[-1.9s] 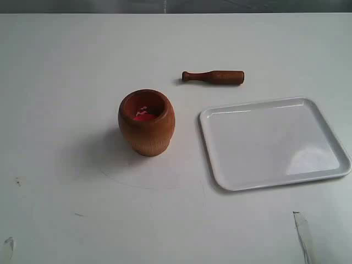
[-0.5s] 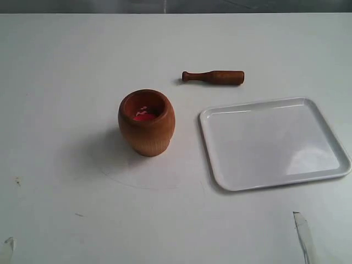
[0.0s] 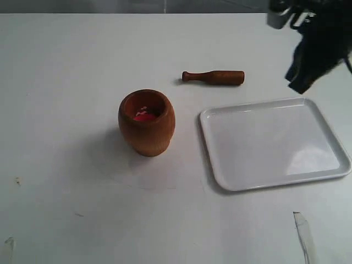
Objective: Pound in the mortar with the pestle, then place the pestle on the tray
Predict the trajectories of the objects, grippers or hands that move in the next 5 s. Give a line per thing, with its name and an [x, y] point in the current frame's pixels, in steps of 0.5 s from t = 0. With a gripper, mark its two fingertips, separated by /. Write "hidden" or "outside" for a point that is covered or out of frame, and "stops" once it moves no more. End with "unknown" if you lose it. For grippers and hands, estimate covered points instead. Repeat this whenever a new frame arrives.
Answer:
brown wooden pestle: [215, 78] [215, 78] [215, 78] [215, 77] [217, 66] [218, 21] hidden [130, 65] [130, 70] [130, 42] [134, 91]
robot's right gripper: [291, 77]/[291, 77] [205, 65]/[206, 58] [202, 83]/[203, 65] [197, 89]/[198, 74] [197, 75]/[199, 67] outside outside outside [122, 81]/[129, 72] [117, 25]/[126, 13] [122, 83]/[129, 74]

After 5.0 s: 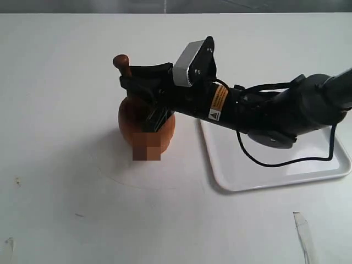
brown wooden pestle: [134, 91] [136, 31] [133, 79] [134, 50] [134, 80] [213, 66] [272, 70] [270, 122] [268, 149] [264, 161] [263, 165]
robot's right gripper: [122, 83]/[129, 74] [119, 14]/[129, 1] [121, 82]/[129, 74] [117, 0]/outside [123, 81]/[130, 74] [158, 7]/outside [272, 113]/[280, 102] [249, 140]/[255, 131] [241, 147]/[256, 122] [281, 38]/[327, 12] outside

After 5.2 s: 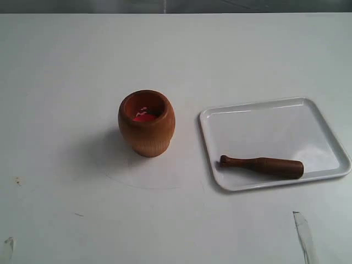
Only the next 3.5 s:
robot's right gripper: outside outside [349, 151]/[349, 151] outside outside outside stops

